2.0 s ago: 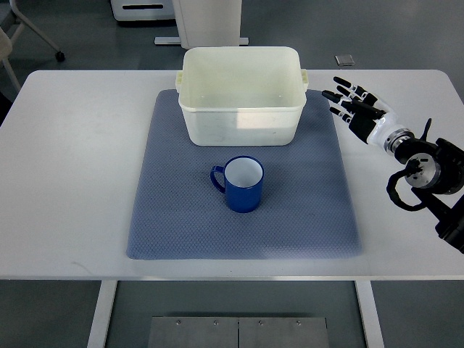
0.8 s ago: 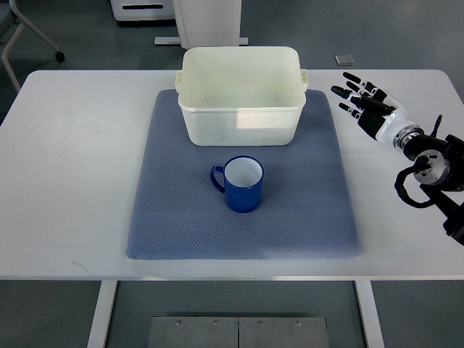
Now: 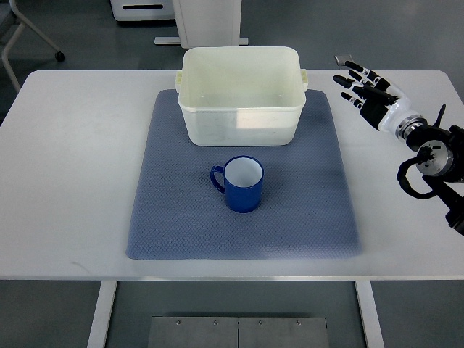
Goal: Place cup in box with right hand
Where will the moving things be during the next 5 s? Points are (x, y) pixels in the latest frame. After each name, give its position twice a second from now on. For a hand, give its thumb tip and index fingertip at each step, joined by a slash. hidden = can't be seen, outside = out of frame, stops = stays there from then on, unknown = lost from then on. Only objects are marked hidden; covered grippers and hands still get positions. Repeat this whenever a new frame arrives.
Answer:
right robot hand: (334, 78)/(346, 63) (333, 76)/(346, 61) (332, 75)/(346, 59) (336, 75)/(349, 58) (326, 74)/(333, 50) (289, 71)/(289, 36) (257, 127)/(242, 79) (244, 157)/(223, 111) (239, 172)/(220, 129) (238, 182)/(221, 142) (240, 190)/(223, 152)

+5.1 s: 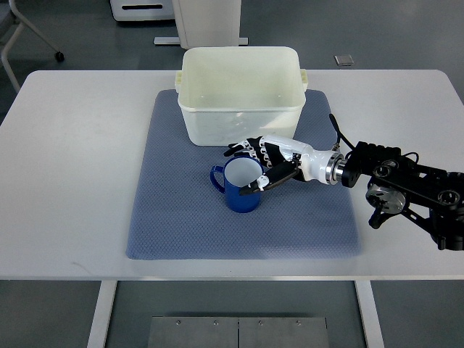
blue mug: (241, 184) (241, 184) (239, 178) (258, 144) (269, 66) (256, 44) (257, 61) (256, 72) (254, 76) (251, 108) (250, 113)
right robot hand: (240, 191)/(224, 154) (239, 199)/(225, 161) (234, 184)/(230, 152) (255, 152)/(256, 114) (263, 71)/(269, 30) (245, 44)/(259, 12) (241, 60)/(259, 31) (240, 72)/(255, 43) (238, 76)/(253, 47) (233, 87)/(241, 51) (273, 65)/(283, 34)

